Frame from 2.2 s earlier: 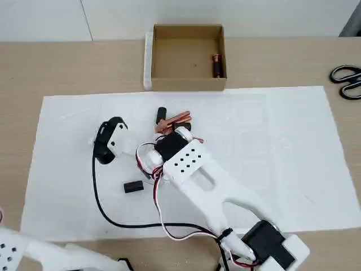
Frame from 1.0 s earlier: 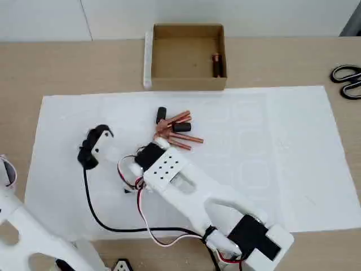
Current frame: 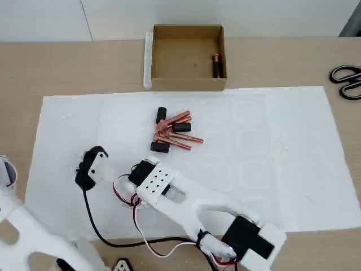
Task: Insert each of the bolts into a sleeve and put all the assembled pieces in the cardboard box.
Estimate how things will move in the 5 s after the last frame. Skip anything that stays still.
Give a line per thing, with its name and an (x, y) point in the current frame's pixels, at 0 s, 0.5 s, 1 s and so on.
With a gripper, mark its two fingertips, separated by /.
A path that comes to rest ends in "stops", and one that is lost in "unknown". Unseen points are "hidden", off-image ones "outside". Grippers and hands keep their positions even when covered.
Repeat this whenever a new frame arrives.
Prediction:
left gripper: outside outside outside outside outside (50, 148)/(63, 146) (61, 144)/(75, 142) (75, 138)/(89, 138) (78, 137)/(92, 137) stops
right gripper: (131, 196)/(139, 181) (133, 195)/(138, 185) (136, 195)/(142, 185) (138, 191)/(144, 182) (148, 165)/(155, 157) (200, 141)/(211, 136) (211, 145)/(222, 141) (209, 155)/(219, 151) (208, 158)/(220, 153) stops

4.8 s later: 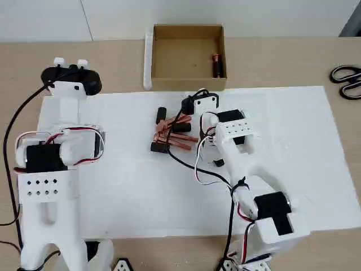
black sleeve: (217, 158) (217, 157) (219, 151) (234, 127) (274, 123) (282, 125) (285, 125) stops
left gripper: (78, 137)/(92, 137) (78, 137)/(92, 137) (79, 137)/(93, 137) (92, 132)/(106, 133) (137, 121)/(152, 124) (156, 126)/(172, 127) (164, 134)/(181, 130) (164, 142)/(181, 133) (163, 148)/(178, 137) (163, 149)/(175, 139) (164, 149)/(173, 141)
right gripper: (207, 159)/(223, 152) (209, 158)/(222, 153) (213, 151)/(223, 147) (228, 126)/(240, 124) (267, 121)/(280, 122) (276, 122)/(288, 123) (279, 122)/(292, 124) stops

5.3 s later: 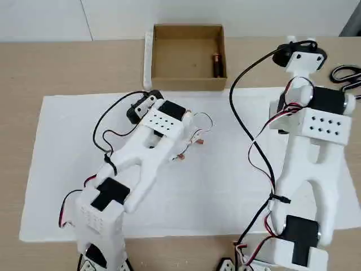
black sleeve: (285, 123) (285, 123) (285, 123) (285, 123) (285, 123) (285, 123) (285, 122) (285, 122) (284, 124) (284, 124) (265, 125)
copper bolt: (169, 147) (167, 136) (168, 148) (168, 151) (168, 152) (168, 152) (165, 154) (164, 152) (162, 140) (123, 125) (117, 147)
black sleeve: (158, 150) (158, 152) (157, 154) (155, 159) (156, 161) stops
left gripper: (164, 149)/(171, 142) (161, 138)/(169, 131) (151, 135)/(159, 129) (143, 139)/(157, 132) (150, 148)/(166, 139) (156, 156)/(171, 146) (157, 155)/(168, 149) (158, 152)/(166, 148) (157, 138)/(165, 135) (118, 122)/(128, 123) (113, 143)/(122, 146)
right gripper: (279, 120)/(292, 121) (279, 120)/(292, 121) (279, 120)/(292, 121) (279, 120)/(292, 121) (279, 120)/(292, 121) (279, 120)/(292, 121) (279, 119)/(292, 121) (279, 120)/(291, 121) (278, 121)/(290, 123) (278, 121)/(290, 123) (258, 123)/(271, 123)

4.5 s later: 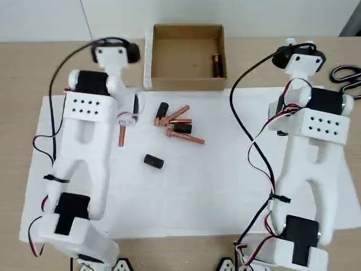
black sleeve: (284, 124) (265, 125) (262, 124) (262, 124) (262, 124) (262, 124) hidden (254, 117) hidden (231, 145) (215, 151)
copper bolt: (123, 125) (117, 147) (121, 155) (121, 155) (121, 155) (118, 152) (113, 137) (101, 120) (94, 125) (113, 130) (153, 121)
left gripper: (118, 122)/(128, 123) (113, 143)/(122, 146) (115, 147)/(127, 150) (115, 148)/(129, 152) (117, 150)/(126, 153) (115, 148)/(124, 151) (110, 132)/(119, 134) (97, 113)/(107, 115) (89, 115)/(100, 116) (108, 119)/(119, 120) (148, 111)/(159, 113)
right gripper: (278, 121)/(290, 123) (258, 123)/(271, 123) (256, 123)/(269, 123) (256, 123)/(269, 123) (256, 123)/(269, 123) (256, 123)/(269, 123) (251, 118)/(264, 116) (248, 130)/(263, 127) (241, 141)/(257, 137) (223, 144)/(239, 141) (207, 152)/(221, 147)

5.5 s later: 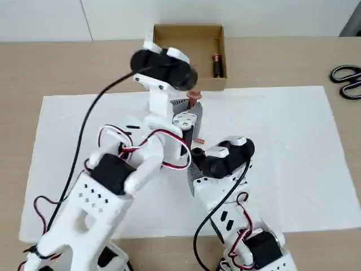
copper bolt: (193, 112) (194, 112) (201, 127) (201, 128) (199, 131) (197, 135) (195, 142) (195, 145) (195, 148) (196, 151) (195, 152)
left gripper: (188, 103)/(199, 106) (189, 105)/(199, 108) (196, 120)/(206, 123) (196, 120)/(206, 123) (194, 123)/(204, 126) (192, 128)/(202, 131) (190, 136)/(201, 139) (190, 139)/(201, 142) (190, 142)/(201, 145) (191, 144)/(202, 147) (186, 145)/(199, 148)

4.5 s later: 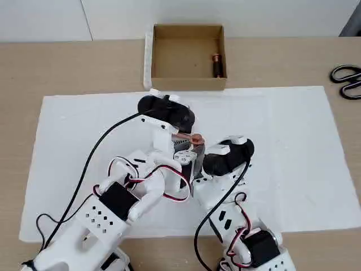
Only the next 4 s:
black sleeve: (198, 161) (197, 161) (196, 161) (230, 147) hidden hidden hidden hidden hidden
copper bolt: (196, 151) (195, 152) (196, 161) (230, 146) hidden hidden (204, 68) (205, 68) (210, 67)
left gripper: (191, 144)/(202, 147) (186, 145)/(199, 148) (173, 138)/(188, 142) (87, 154)/(103, 154) (53, 161)/(70, 159) (54, 162)/(70, 159) (54, 163)/(71, 160) (68, 162)/(86, 160) (67, 163)/(85, 162)
right gripper: (191, 163)/(204, 157) (190, 163)/(204, 157) (189, 163)/(203, 157) (222, 146)/(237, 143) (226, 121)/(240, 118) (212, 89)/(224, 87) (199, 71)/(209, 69) (199, 71)/(212, 69) (203, 70)/(219, 68)

